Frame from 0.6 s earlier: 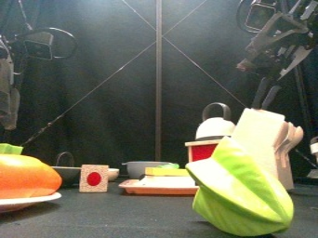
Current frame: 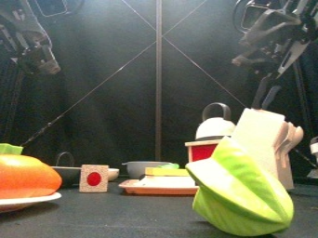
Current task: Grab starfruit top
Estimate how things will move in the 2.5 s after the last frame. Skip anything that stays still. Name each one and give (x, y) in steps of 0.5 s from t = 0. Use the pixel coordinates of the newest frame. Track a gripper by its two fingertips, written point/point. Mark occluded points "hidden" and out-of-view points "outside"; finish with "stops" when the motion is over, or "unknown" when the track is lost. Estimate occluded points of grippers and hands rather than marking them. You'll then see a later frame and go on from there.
robot's left gripper: (58, 65)/(36, 26) (66, 51)/(33, 14) (56, 68)/(26, 34) (52, 74)/(22, 40) (50, 78)/(21, 45) (49, 80)/(20, 47)
robot's right gripper: (246, 34)/(235, 65) outside/(257, 45) (265, 18)/(294, 57) (235, 52)/(279, 99) (207, 111)/(258, 151) (201, 137)/(250, 171)

